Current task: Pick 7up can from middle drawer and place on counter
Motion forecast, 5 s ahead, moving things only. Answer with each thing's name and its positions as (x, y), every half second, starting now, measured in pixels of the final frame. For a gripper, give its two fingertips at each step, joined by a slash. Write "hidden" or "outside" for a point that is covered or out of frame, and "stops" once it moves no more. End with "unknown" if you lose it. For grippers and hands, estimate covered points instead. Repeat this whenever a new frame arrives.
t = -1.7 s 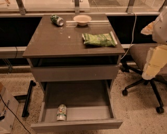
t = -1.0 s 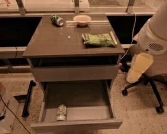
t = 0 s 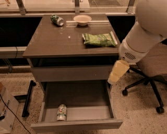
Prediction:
robot gripper with yellow fingers: (110, 83)/(121, 52) (95, 87)/(108, 61) (80, 91)/(94, 70) (73, 95)/(89, 77) (71, 96)/(89, 80) (65, 100)/(86, 86) (60, 104)/(84, 93) (59, 107)/(85, 99) (58, 107)/(84, 101) (56, 107)/(82, 103) (54, 107)/(79, 107)

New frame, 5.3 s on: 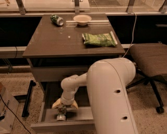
silver and green 7up can: (62, 113) (62, 113) (61, 113) (65, 112) (69, 110) (78, 98) (87, 86) (93, 75) (91, 71) (80, 57) (69, 43)
robot gripper with yellow fingers: (52, 108)/(78, 109) (55, 112)/(70, 114) (55, 115)/(67, 116) (59, 113)/(71, 113) (63, 109)/(75, 109) (72, 97)/(79, 94) (80, 86)/(84, 80) (85, 75)/(88, 69) (83, 71)/(86, 65) (73, 58)/(76, 53) (62, 45)/(65, 39)

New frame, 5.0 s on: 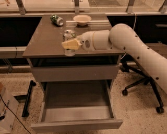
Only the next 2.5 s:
silver and green 7up can: (69, 43) (65, 36) (64, 31) (65, 32) (64, 33) (62, 34)
robot gripper with yellow fingers: (62, 45)/(65, 39) (58, 38)/(62, 33) (56, 33)/(63, 28) (58, 33)/(65, 28) (55, 36)/(66, 26) (52, 38)/(65, 24)

